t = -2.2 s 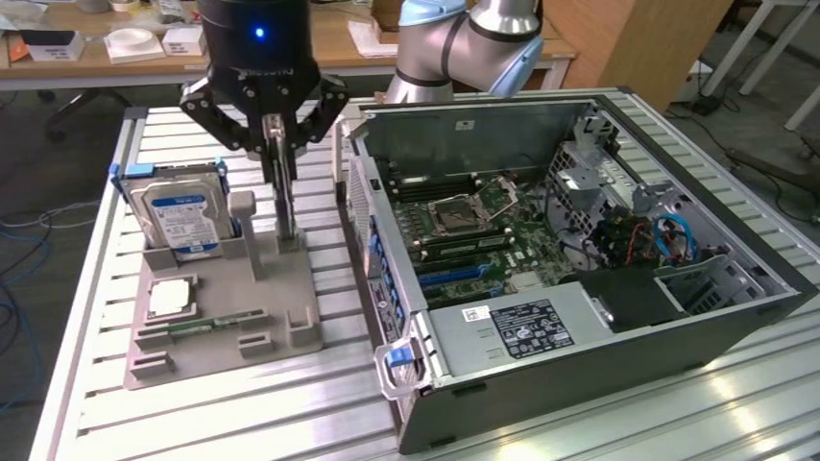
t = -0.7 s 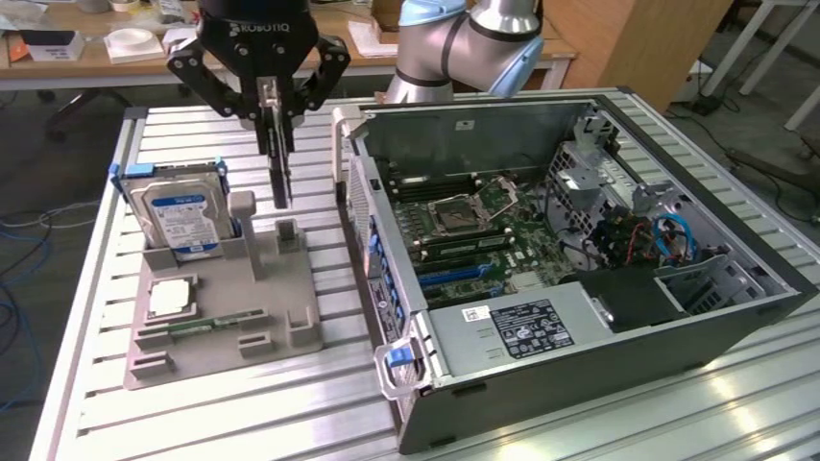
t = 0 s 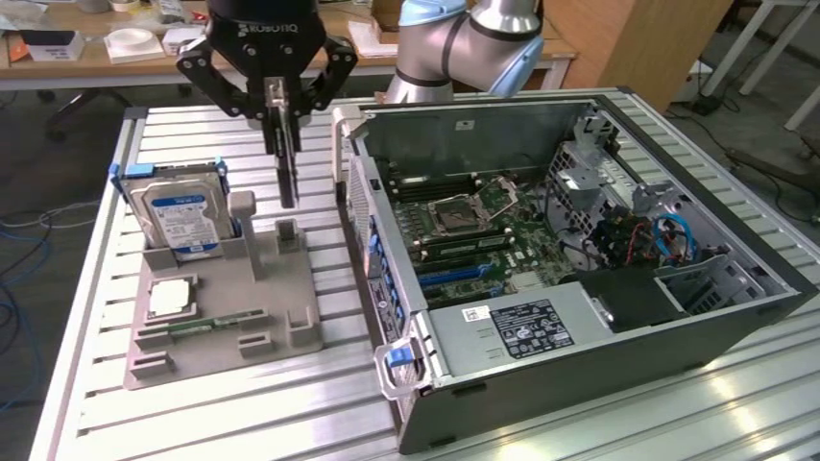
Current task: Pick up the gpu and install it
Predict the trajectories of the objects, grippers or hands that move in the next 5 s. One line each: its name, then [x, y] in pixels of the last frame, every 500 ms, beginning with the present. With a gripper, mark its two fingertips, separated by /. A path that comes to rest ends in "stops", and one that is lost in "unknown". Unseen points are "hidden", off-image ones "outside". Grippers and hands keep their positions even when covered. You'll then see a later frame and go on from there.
black graphics card: [282, 146] [299, 145] [317, 144] [333, 143] [341, 143] [351, 143] [363, 142] [377, 141] [391, 141] [405, 140] [419, 139]
gripper: [292, 151]/[273, 153] [307, 150]/[288, 152] [322, 149]/[304, 150] [336, 150]/[318, 151] [344, 151]/[327, 152] [350, 151]/[332, 153] [364, 150]/[346, 152] [380, 149]/[363, 150] [394, 147]/[377, 149] [406, 146]/[390, 148] [418, 145]/[402, 147]

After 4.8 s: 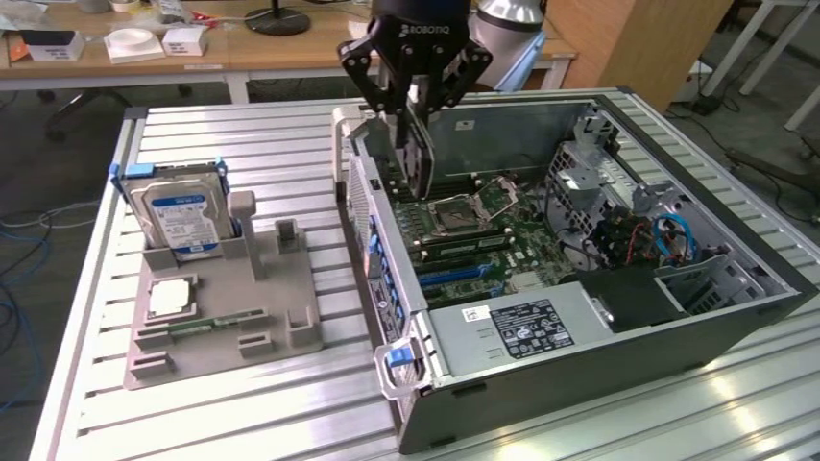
black graphics card: [414, 140] [426, 139] [439, 137] [451, 136] [463, 135] [474, 134] [484, 134] [494, 133] [502, 132] [511, 131] [520, 131]
gripper: [413, 146]/[397, 147] [426, 144]/[410, 146] [438, 143]/[422, 145] [450, 142]/[434, 144] [461, 141]/[445, 143] [471, 140]/[456, 141] [482, 139]/[467, 140] [490, 138]/[476, 140] [498, 138]/[483, 139] [506, 137]/[492, 138] [516, 136]/[502, 137]

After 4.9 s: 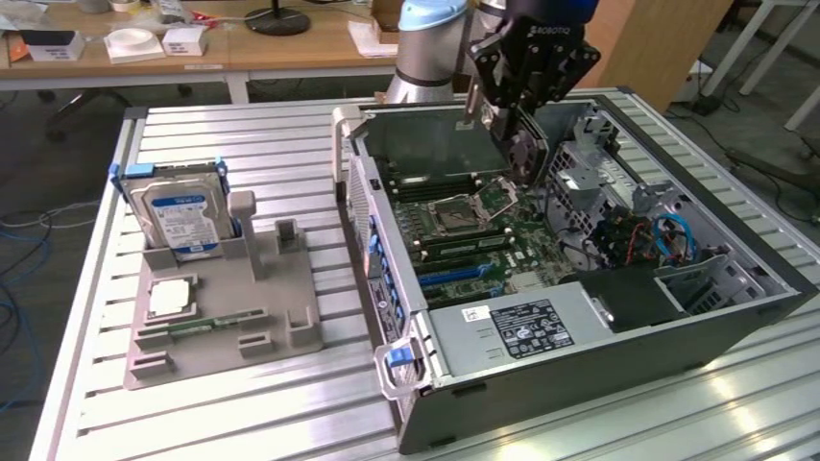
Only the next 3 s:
black graphics card: [519, 131] [525, 130] [530, 130] [536, 129] stops
gripper: [514, 136]/[500, 137] [524, 135]/[510, 136] [536, 134]/[522, 135] stops

